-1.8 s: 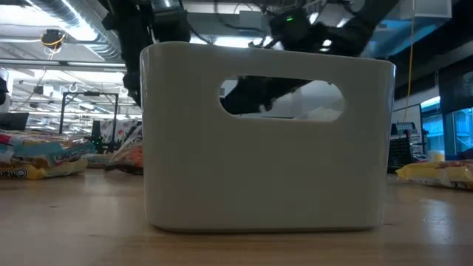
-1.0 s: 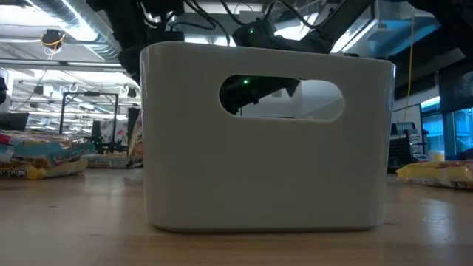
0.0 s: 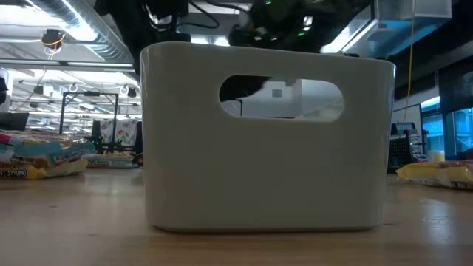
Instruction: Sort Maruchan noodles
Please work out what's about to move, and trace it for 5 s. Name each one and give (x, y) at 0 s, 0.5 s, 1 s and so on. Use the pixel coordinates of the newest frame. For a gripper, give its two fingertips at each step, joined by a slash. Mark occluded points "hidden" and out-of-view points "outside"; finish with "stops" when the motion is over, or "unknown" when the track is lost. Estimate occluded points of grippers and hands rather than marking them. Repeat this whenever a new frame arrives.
black and red ramen packet: hidden hidden (157, 163) (120, 166) (120, 166) (127, 157) (127, 157) (128, 153) (132, 131) hidden (248, 88)
robot's left gripper: (175, 108)/(176, 108) (182, 127)/(188, 126) (163, 158)/(169, 159) (140, 141)/(139, 143) (108, 127)/(105, 128) (95, 166)/(92, 169) (99, 169)/(96, 172) (109, 164)/(109, 166) (110, 158)/(107, 157) (114, 133)/(110, 127) (138, 118)/(137, 113)
robot's right gripper: (209, 92)/(211, 95) (261, 102)/(261, 104) (263, 105)/(264, 107) (244, 96)/(246, 100) (182, 101)/(188, 107) (153, 122)/(167, 131) (149, 119)/(165, 137) (130, 115)/(145, 135) (135, 117)/(141, 124) (175, 73)/(178, 77) (243, 79)/(244, 81)

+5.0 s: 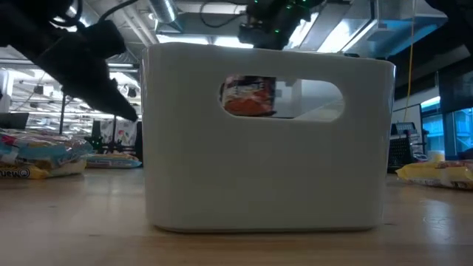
black and red ramen packet: (248, 88) (255, 116) hidden hidden hidden hidden hidden hidden hidden hidden hidden
yellow Maruchan ramen packet: (444, 174) (444, 174) (444, 174) (444, 174) (444, 174) (444, 174) (444, 174) (444, 174) (441, 175) (435, 175) (433, 176)
robot's left gripper: (138, 118)/(137, 113) (160, 108)/(160, 104) (162, 106)/(163, 103) (166, 108)/(167, 104) (182, 138)/(184, 135) (193, 133)/(195, 128) (204, 123)/(206, 117) (196, 107)/(197, 102) (194, 109)/(195, 102) (216, 69)/(216, 56) (310, 44)/(321, 28)
robot's right gripper: (243, 79)/(244, 81) (251, 102)/(251, 103) (256, 133)/(255, 133) (273, 100)/(270, 103) (309, 143)/(307, 144) (286, 140)/(290, 139) (281, 127)/(286, 127) (331, 103)/(332, 107) (442, 147)/(445, 152) (441, 154)/(439, 164) outside/(460, 126)

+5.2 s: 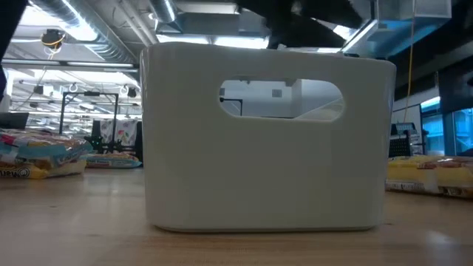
white plastic bin: (267, 137) (267, 137) (267, 137) (267, 137) (267, 137) (267, 137) (267, 137) (267, 137) (267, 137) (262, 136) (248, 136)
yellow Maruchan ramen packet: (433, 176) (433, 176) (433, 176) (431, 176) (430, 176) (433, 174) (438, 170) (441, 172) (441, 177) (443, 174) (443, 167)
robot's left gripper: (344, 44)/(359, 27) (378, 112)/(403, 96) (370, 153)/(395, 142) (374, 151)/(399, 138) (406, 109)/(441, 91) (426, 163)/(469, 158) (395, 178)/(429, 179) (393, 174)/(427, 176) (406, 157)/(444, 155) (432, 144)/outside (404, 188)/(443, 192)
robot's right gripper: outside outside outside outside (424, 68)/(413, 66) (386, 132)/(381, 131) (413, 150)/(404, 156) (427, 136)/(420, 153) (438, 123)/(432, 141) (438, 148)/(432, 170) (447, 146)/(444, 173)

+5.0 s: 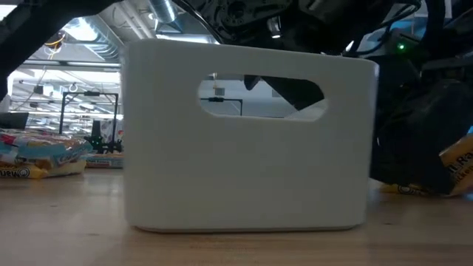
yellow Maruchan ramen packet: (443, 167) (444, 166) (448, 164) (445, 155) (436, 130) (426, 105) (332, 64) (270, 75) (262, 100) (267, 126) hidden
robot's left gripper: (404, 188)/(443, 192) (411, 183)/(451, 185) (410, 172)/(451, 174) (406, 167)/(445, 169) (431, 150)/outside (350, 81)/(370, 76) (248, 67)/(251, 62) (192, 91)/(189, 83) (189, 108)/(189, 105) (190, 108)/(190, 105) (191, 107)/(190, 101)
robot's right gripper: (447, 146)/(444, 173) (457, 133)/(466, 165) (420, 121)/(432, 155) (419, 134)/(426, 154) (421, 141)/(423, 151) (389, 99)/(388, 107) (312, 30)/(311, 35) (254, 47)/(255, 48) (243, 100)/(242, 100) (244, 117)/(243, 116) (248, 138)/(244, 134)

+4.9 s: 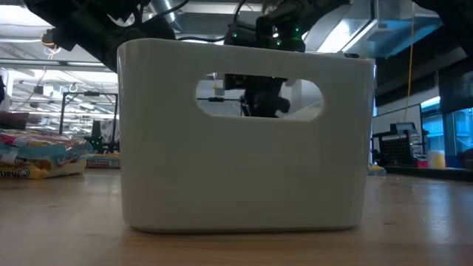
robot's left gripper: (191, 107)/(189, 101) (192, 105)/(191, 99) (193, 101)/(191, 93) (196, 84)/(193, 68) (195, 96)/(192, 80) (197, 94)/(194, 78) (198, 92)/(196, 76) (206, 77)/(204, 56) (293, 39)/(303, 10) (423, 76)/(466, 48) (411, 167)/(451, 163)
robot's right gripper: (245, 139)/(243, 137) (248, 124)/(244, 120) (258, 73)/(254, 74) (342, 39)/(324, 54) outside outside outside (406, 145)/(413, 153) (391, 106)/(391, 115) (431, 141)/(432, 137) (442, 164)/(439, 161)

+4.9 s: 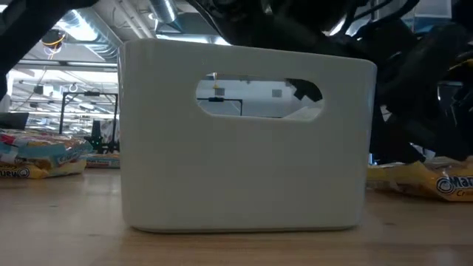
white plastic bin: (245, 136) (245, 136) (245, 136) (245, 136) (245, 136) (245, 136) (245, 136) (243, 136) (230, 137) (195, 139) (188, 140)
yellow Maruchan ramen packet: (425, 179) (426, 176) (436, 182) (438, 183) (439, 184) (440, 184) (439, 184) (441, 184) (441, 183) (438, 181) (431, 178)
robot's left gripper: (414, 165)/(454, 160) (402, 170)/(439, 168) (440, 143)/outside (448, 140)/outside (429, 176)/outside (430, 177)/outside (430, 175)/outside (422, 172)/(468, 180) (428, 169)/outside (409, 116)/(442, 111) (311, 73)/(310, 66)
robot's right gripper: (436, 161)/(435, 158) outside outside/(468, 113) (468, 134)/(461, 162) (469, 152)/(464, 180) (460, 149)/(458, 179) (456, 141)/(457, 192) (456, 139)/(460, 190) (443, 160)/(446, 179) (435, 154)/(435, 170) (424, 134)/(421, 149)

